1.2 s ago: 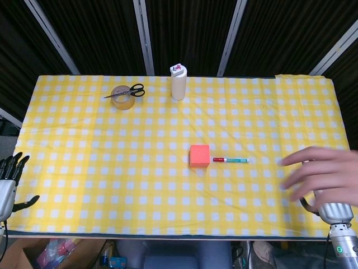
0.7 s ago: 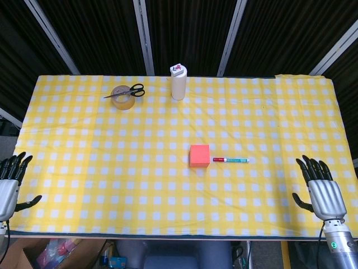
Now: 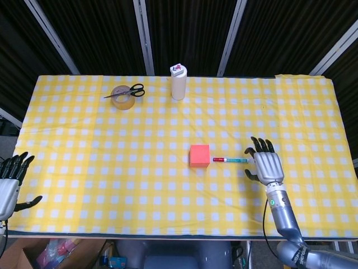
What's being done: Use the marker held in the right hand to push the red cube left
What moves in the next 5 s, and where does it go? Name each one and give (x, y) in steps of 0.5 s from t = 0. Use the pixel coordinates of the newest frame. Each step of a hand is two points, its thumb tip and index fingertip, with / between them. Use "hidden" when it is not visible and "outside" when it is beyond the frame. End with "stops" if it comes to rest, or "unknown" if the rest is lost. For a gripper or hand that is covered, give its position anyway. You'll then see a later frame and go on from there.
red cube: (200, 156) (200, 156) (200, 156) (200, 156) (200, 156) (200, 156) (200, 156) (200, 156) (191, 155) (185, 155) (185, 155)
teal marker with red cap: (230, 160) (230, 160) (230, 160) (230, 159) (230, 157) (235, 152) (239, 155) (235, 157) (218, 158) stops
right robot hand: (246, 170)/(246, 152) (242, 164)/(242, 149) (241, 163)/(242, 149) (240, 162)/(241, 152) (241, 160)/(242, 154) (246, 156)/(248, 150) (249, 159)/(251, 153) (246, 161)/(247, 155) (229, 161)/(230, 156) stops

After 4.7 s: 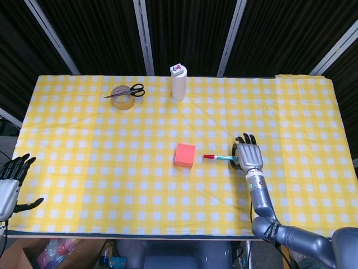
red cube: (185, 155) (185, 155) (166, 159) (164, 160) (161, 160) (152, 162) (136, 165) stops
teal marker with red cap: (221, 157) (214, 156) (193, 157) (198, 158) (196, 160) (179, 163) (166, 167) (183, 161) (216, 159) (225, 163) (231, 165)
right robot hand: (232, 161)/(233, 155) (224, 160)/(225, 154) (204, 160)/(204, 155) (209, 160)/(210, 155) (206, 162)/(208, 156) (190, 165)/(191, 159) (178, 168)/(178, 162) (195, 163)/(195, 157) (228, 161)/(229, 154) (239, 162)/(238, 150) (246, 162)/(244, 148)

